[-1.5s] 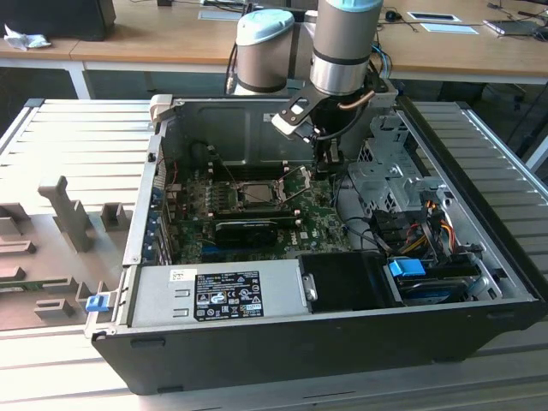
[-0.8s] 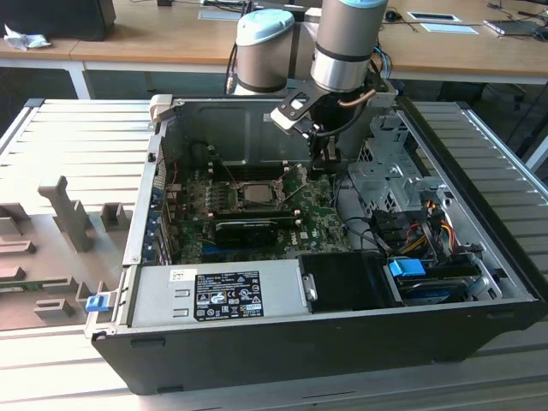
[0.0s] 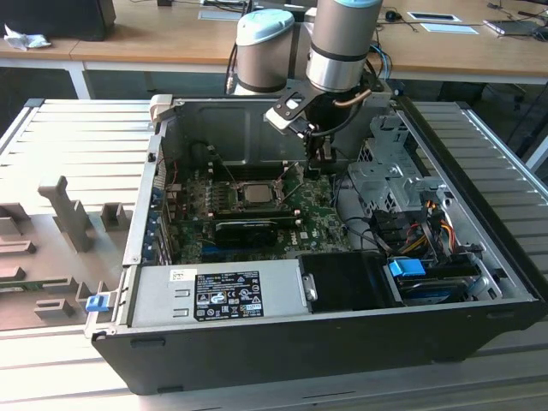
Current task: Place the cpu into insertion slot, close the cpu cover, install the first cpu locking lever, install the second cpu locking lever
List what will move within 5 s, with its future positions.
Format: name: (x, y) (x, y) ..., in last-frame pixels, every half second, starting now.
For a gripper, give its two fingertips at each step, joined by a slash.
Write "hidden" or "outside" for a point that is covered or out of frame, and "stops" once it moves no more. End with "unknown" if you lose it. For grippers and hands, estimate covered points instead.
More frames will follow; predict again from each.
gripper: (313, 183)/(313, 182) (309, 183)/(309, 183) (308, 183)/(308, 183) (308, 183)/(308, 183) (307, 183)/(307, 183) (305, 183)/(305, 183) stops

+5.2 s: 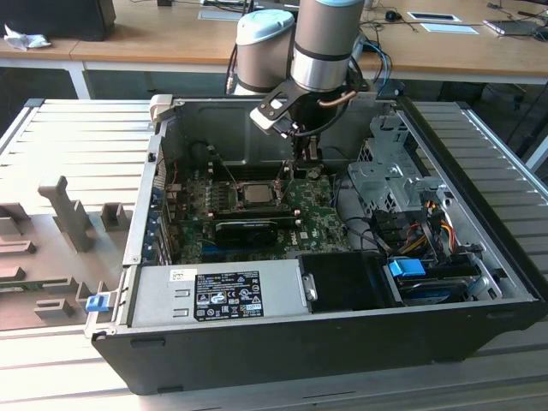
metal CPU socket cover: (284, 180) (284, 180) (283, 180) (283, 180) (283, 180) (282, 180) (282, 180) (281, 180) (281, 180) (277, 182) (264, 190)
gripper: (301, 183)/(301, 183) (300, 183)/(300, 183) (299, 183)/(299, 183) (298, 184)/(298, 183) (298, 184)/(298, 183) (297, 184)/(297, 183) (297, 184)/(296, 183) (296, 184)/(296, 183) (295, 184)/(295, 183) (290, 184)/(289, 184) (278, 185)/(278, 185)

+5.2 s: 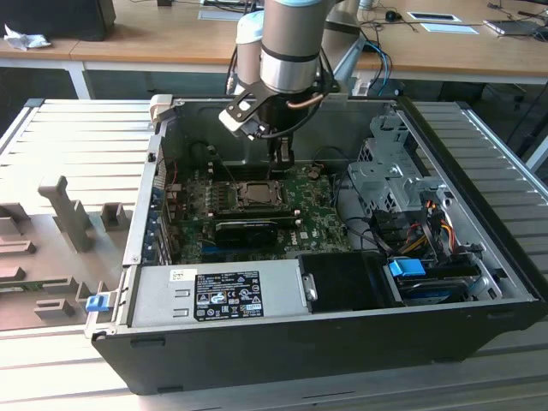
gripper: (277, 186)/(277, 185) (271, 187)/(271, 187) (270, 188)/(270, 188) (270, 188)/(270, 188) (270, 189)/(270, 188) (267, 189)/(267, 188) stops

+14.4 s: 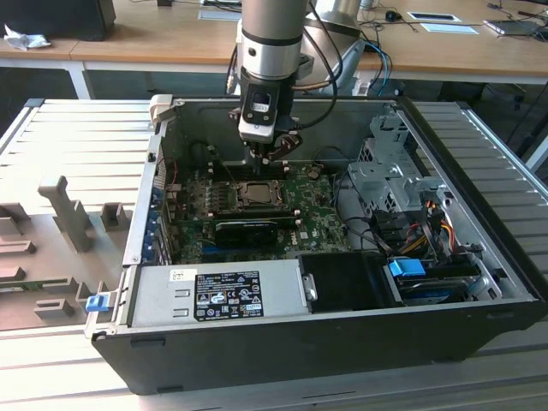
gripper: (262, 179)/(262, 179) (262, 179)/(262, 179) (262, 179)/(262, 179) (262, 179)/(262, 179) (262, 180)/(262, 180) (261, 180)/(261, 180) (256, 180)/(256, 180) (255, 181)/(254, 181) (251, 178)/(250, 178) (251, 178)/(250, 178) (240, 179)/(240, 179)

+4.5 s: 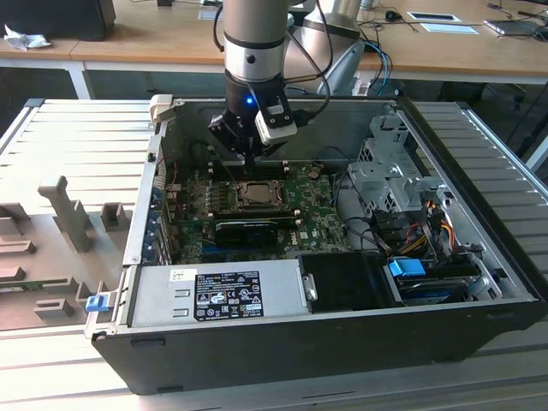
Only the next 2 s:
gripper: (251, 178)/(250, 178) (240, 179)/(240, 179) (239, 179)/(239, 179) (233, 179)/(233, 179) (221, 180)/(221, 180)

